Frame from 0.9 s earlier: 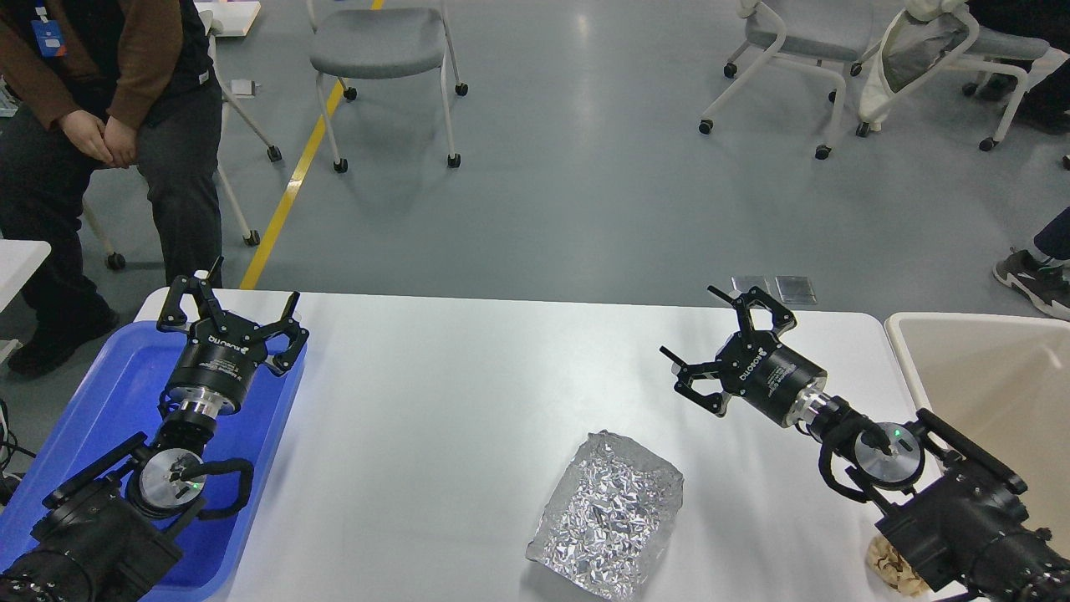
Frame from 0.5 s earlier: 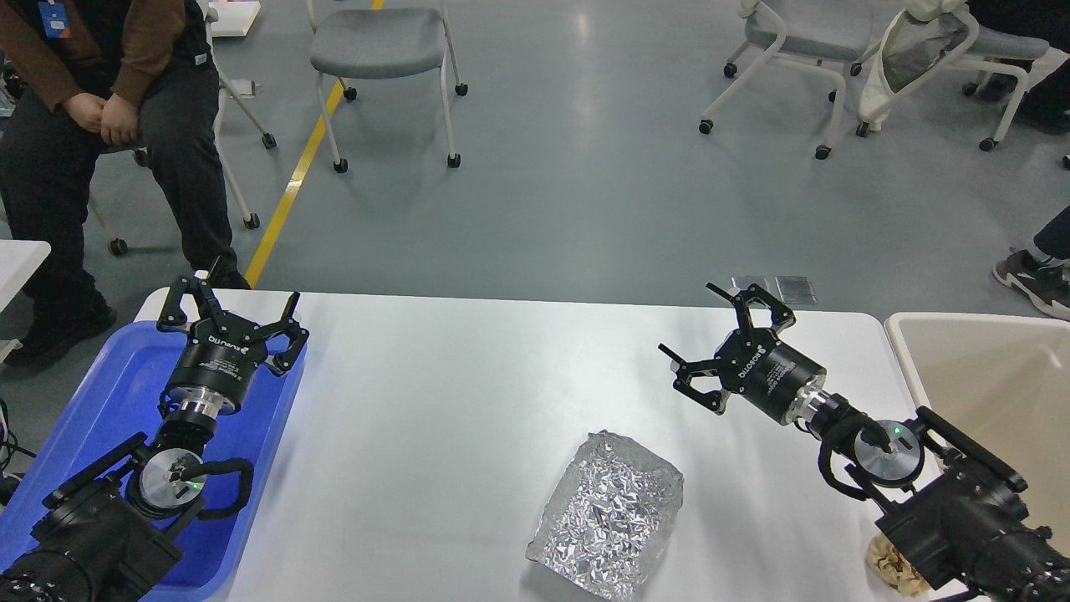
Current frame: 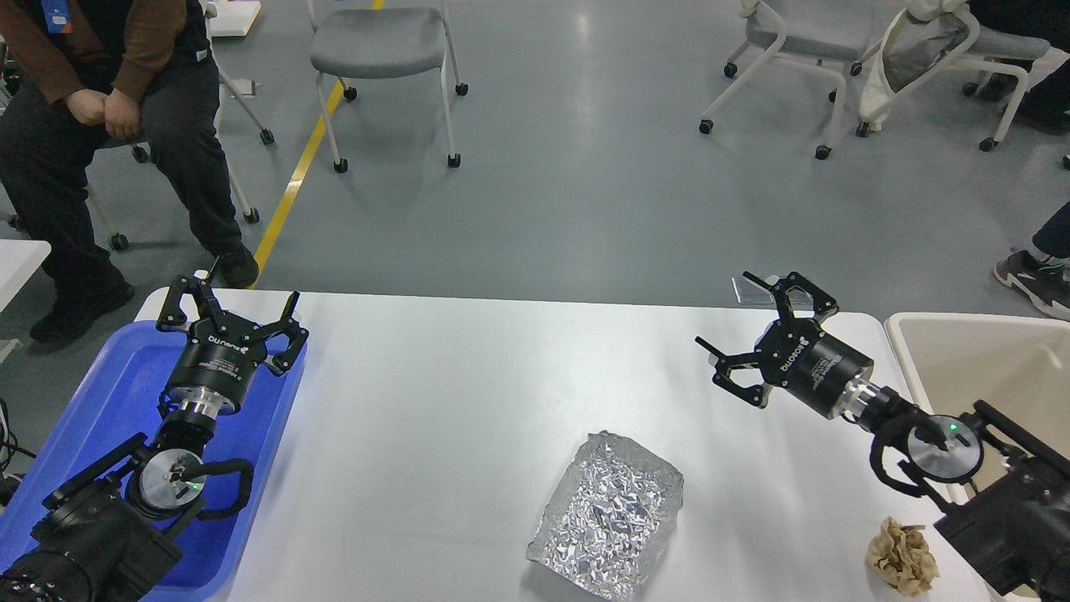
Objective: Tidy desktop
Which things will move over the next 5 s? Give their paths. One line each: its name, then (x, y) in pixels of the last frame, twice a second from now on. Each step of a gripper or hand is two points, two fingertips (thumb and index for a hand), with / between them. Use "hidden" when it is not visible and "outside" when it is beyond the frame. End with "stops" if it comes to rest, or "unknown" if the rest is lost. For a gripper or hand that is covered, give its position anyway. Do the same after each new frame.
crumpled aluminum foil tray: (607, 513) (607, 513) (607, 513) (607, 513) (607, 513) (607, 513) (603, 513) (601, 515) (618, 497) (685, 440) (804, 334)
human hand on the left: (104, 100)/(105, 122) (105, 109)/(107, 129) (102, 119)/(104, 139) (100, 129)/(101, 150) (95, 135)/(97, 157) (84, 144)/(89, 167) (58, 182)/(63, 204) outside outside outside outside
human hand on the right: (107, 115)/(114, 137) (109, 122)/(115, 144) (105, 133)/(113, 154) (102, 144)/(110, 164) (96, 149)/(105, 169) (86, 156)/(94, 176) (59, 197)/(65, 215) outside outside outside outside
robot's right gripper: (754, 274)/(708, 330) (842, 272)/(805, 344) (766, 360)/(771, 432) (692, 452)/(722, 503) (664, 479)/(698, 524) (643, 482)/(676, 524) (636, 497)/(652, 516) (639, 520)/(643, 525) (653, 517)/(653, 517) (720, 458)/(720, 458) (841, 361)/(841, 361)

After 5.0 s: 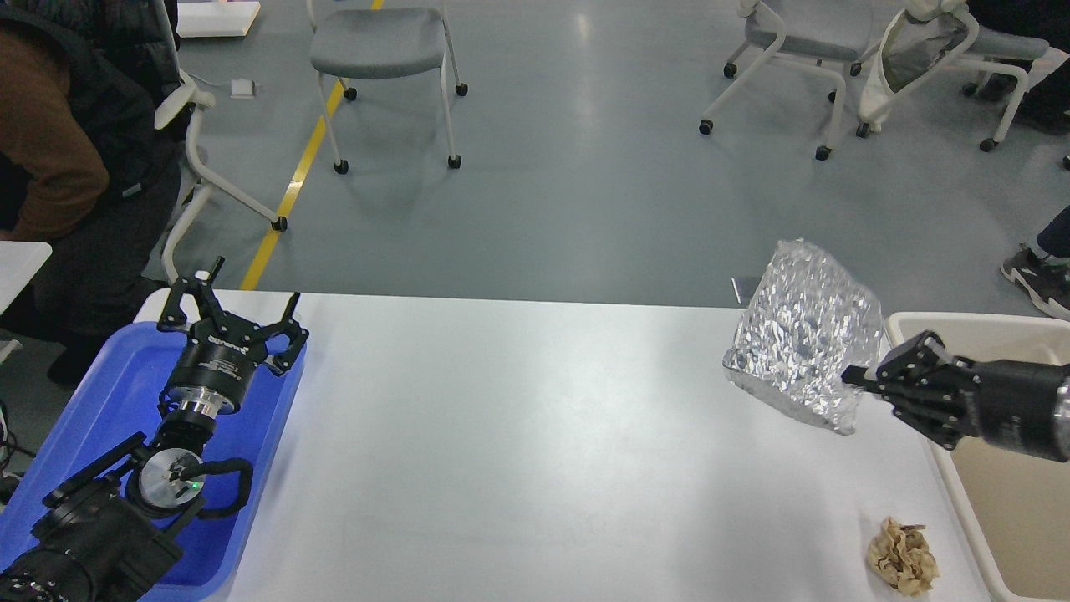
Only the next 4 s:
crumpled aluminum foil tray: (804, 334) (988, 295) (1046, 373) (1051, 416) (1045, 430) hidden hidden hidden hidden
human hand on the right: outside outside outside outside outside (30, 231)/(40, 247) (33, 226)/(45, 243) (36, 220)/(51, 238) (38, 206)/(50, 229)
robot's right gripper: (841, 361)/(841, 361) (1019, 331)/(1019, 331) outside outside outside outside outside (968, 219)/(925, 280) (784, 192)/(733, 247)

